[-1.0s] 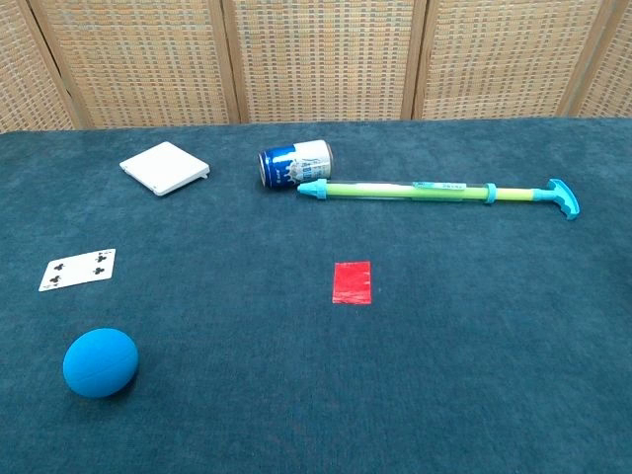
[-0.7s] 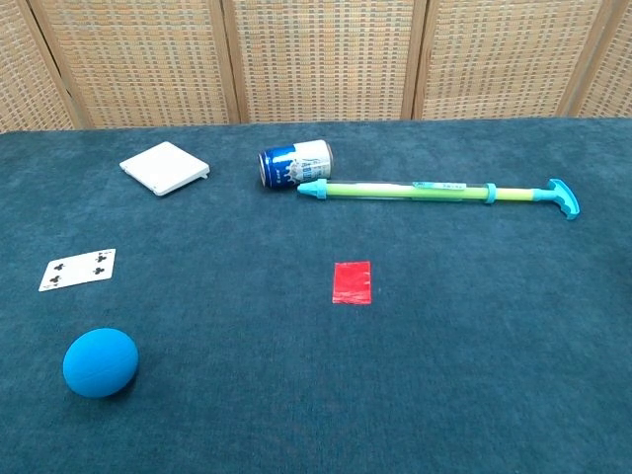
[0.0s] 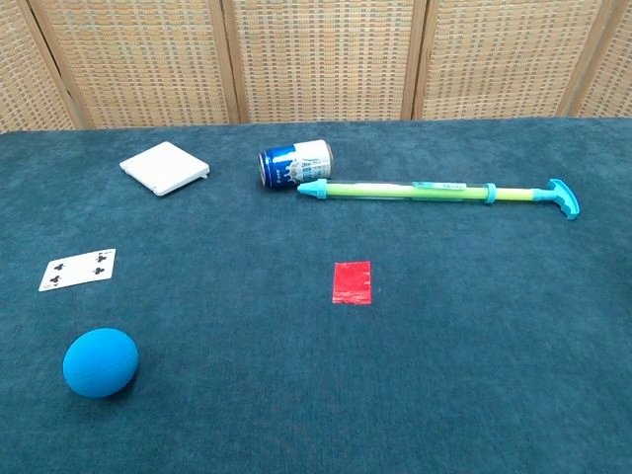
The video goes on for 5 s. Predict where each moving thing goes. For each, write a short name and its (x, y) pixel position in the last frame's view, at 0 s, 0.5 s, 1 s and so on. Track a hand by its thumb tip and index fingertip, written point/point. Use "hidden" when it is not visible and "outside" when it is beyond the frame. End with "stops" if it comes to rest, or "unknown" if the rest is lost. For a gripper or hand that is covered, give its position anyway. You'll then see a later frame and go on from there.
right robot hand: outside outside (427, 227)/(396, 111) (376, 251)/(352, 141) (344, 284)/(326, 180) (348, 302)/(330, 202) (350, 309)/(332, 212) (344, 282)/(325, 206) (348, 256)/(326, 192) (346, 292)/(326, 203) (348, 304)/(328, 211)

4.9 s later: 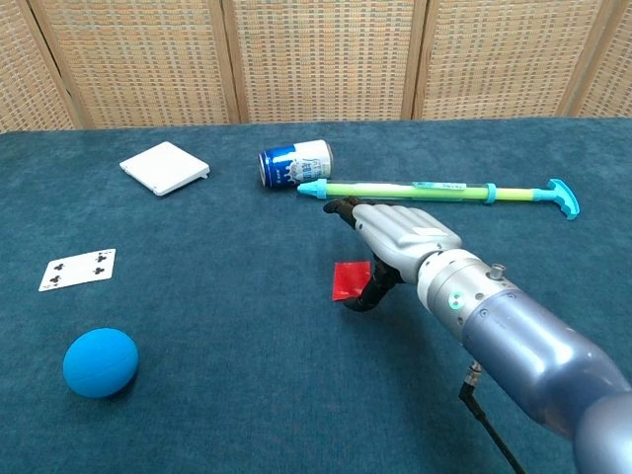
red piece of tape: (352, 281) (352, 281) (352, 278) (352, 277) (352, 277) (352, 277) (352, 276) (351, 274) (346, 263) (337, 243) (340, 183)
right robot hand: (347, 303)/(326, 208) (353, 307)/(336, 218) (353, 294)/(339, 242) (357, 292)/(353, 276) (357, 293)/(358, 281) (357, 291)/(359, 284) (357, 289)/(358, 282) (353, 279)/(354, 273) (341, 257)/(342, 249) (326, 228)/(327, 221) (346, 170)/(348, 163)

